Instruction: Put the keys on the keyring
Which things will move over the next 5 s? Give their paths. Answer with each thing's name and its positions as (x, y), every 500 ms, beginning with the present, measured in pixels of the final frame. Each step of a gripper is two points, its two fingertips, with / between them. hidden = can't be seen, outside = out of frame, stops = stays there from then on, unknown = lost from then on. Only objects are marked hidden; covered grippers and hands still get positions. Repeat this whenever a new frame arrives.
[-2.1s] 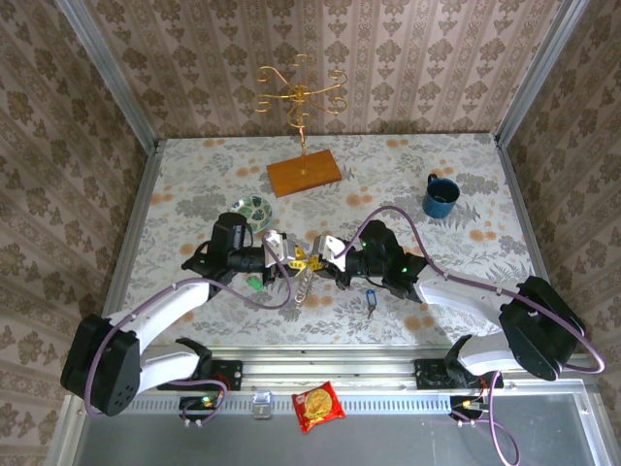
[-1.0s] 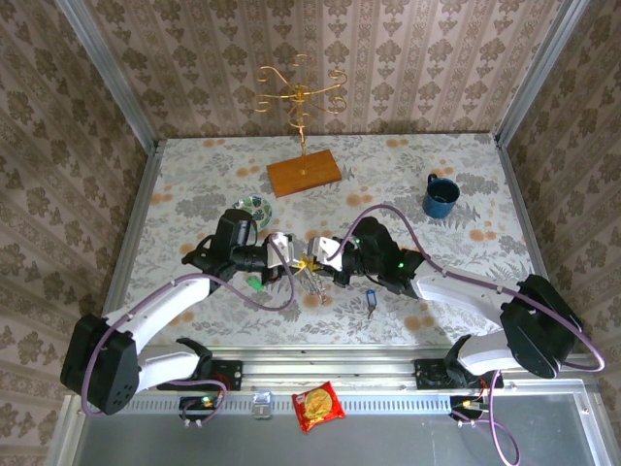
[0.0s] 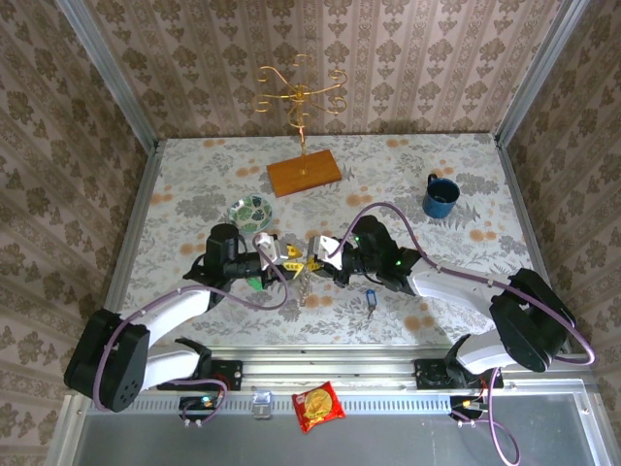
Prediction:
large metal keyring: (304, 281) (308, 279) (308, 278) (308, 277) (308, 277) (309, 277) (310, 277) (310, 275) (313, 272) stops
robot's right gripper: (309, 265)/(309, 265) (309, 264)/(309, 264) (313, 264)/(314, 261) (314, 264)/(314, 263) (313, 265)/(314, 262) (313, 263)/(313, 262) (312, 264)/(312, 263) (317, 260)/(319, 253) (364, 280)/(375, 280) (370, 307)/(383, 306) (372, 304)/(378, 302)

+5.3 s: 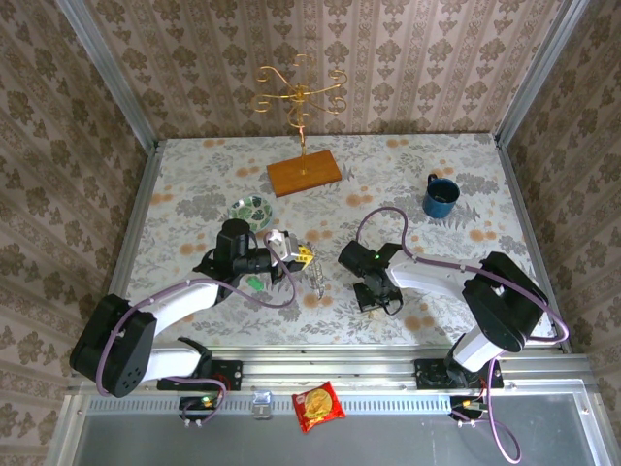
key with blue tag: (371, 302) (363, 295) (356, 293) (356, 294) (356, 294) (356, 294) (356, 294) (356, 294) (354, 289) (338, 268) (332, 265)
robot's right gripper: (375, 303)/(375, 303) (360, 294)/(360, 294) (350, 285)/(351, 285) (348, 287)/(355, 285) (349, 288)/(357, 286) (349, 288)/(355, 286) (351, 289)/(355, 287) (352, 289)/(354, 288) (351, 284)/(352, 284) (331, 258)/(332, 258) (324, 256)/(324, 256)

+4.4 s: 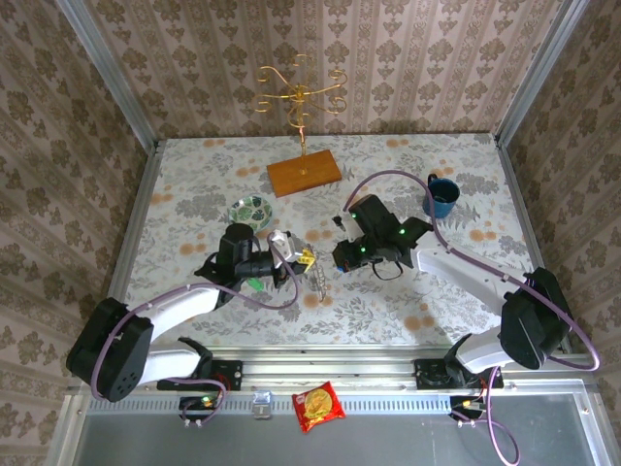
key with blue tag: (340, 268) (333, 266) (327, 263) (323, 262) (324, 263) (324, 264) (325, 264) (327, 263) (331, 260) stops
robot's right gripper: (336, 260)/(336, 260) (324, 256)/(324, 256) (323, 256)/(324, 256) (326, 256)/(327, 256) (323, 260)/(323, 260) (322, 259)/(323, 258) (323, 257)/(323, 257) (325, 255)/(325, 254) (326, 254)/(327, 254) (327, 255)/(328, 255) (332, 250)/(332, 250)

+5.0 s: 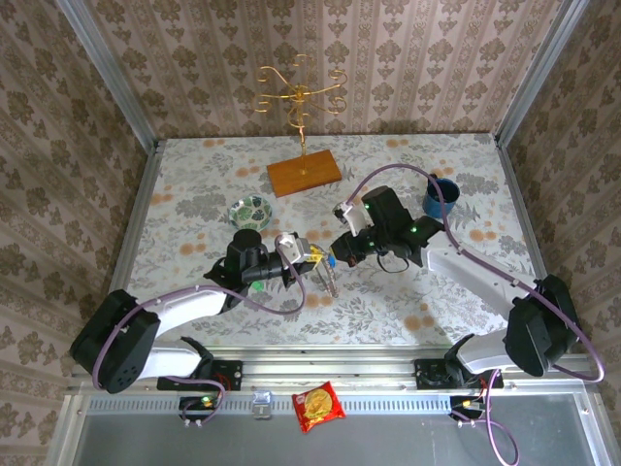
key with blue tag: (331, 259) (329, 262) (328, 265) (328, 266) (329, 267) (329, 270) (328, 272) (328, 270) stops
robot's right gripper: (332, 250)/(332, 250) (328, 253)/(330, 252) (336, 255)/(343, 245) (329, 258)/(332, 251) (327, 258)/(327, 258) (328, 261)/(328, 261) (325, 262)/(326, 254) (332, 265)/(335, 257) (329, 262)/(329, 261) (325, 261)/(326, 261) (333, 256)/(336, 246)

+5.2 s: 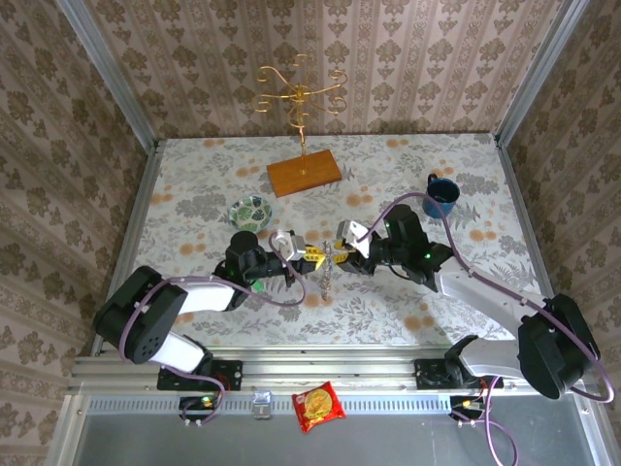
robot's right gripper: (333, 258)/(335, 248) (328, 261)/(329, 254) (327, 258)/(327, 258) (328, 259)/(328, 259) (330, 265)/(331, 258) (331, 261)/(331, 260) (331, 259)/(332, 252) (327, 256)/(328, 252) (330, 261)/(330, 259) (329, 259)/(329, 258) (332, 262)/(333, 254)

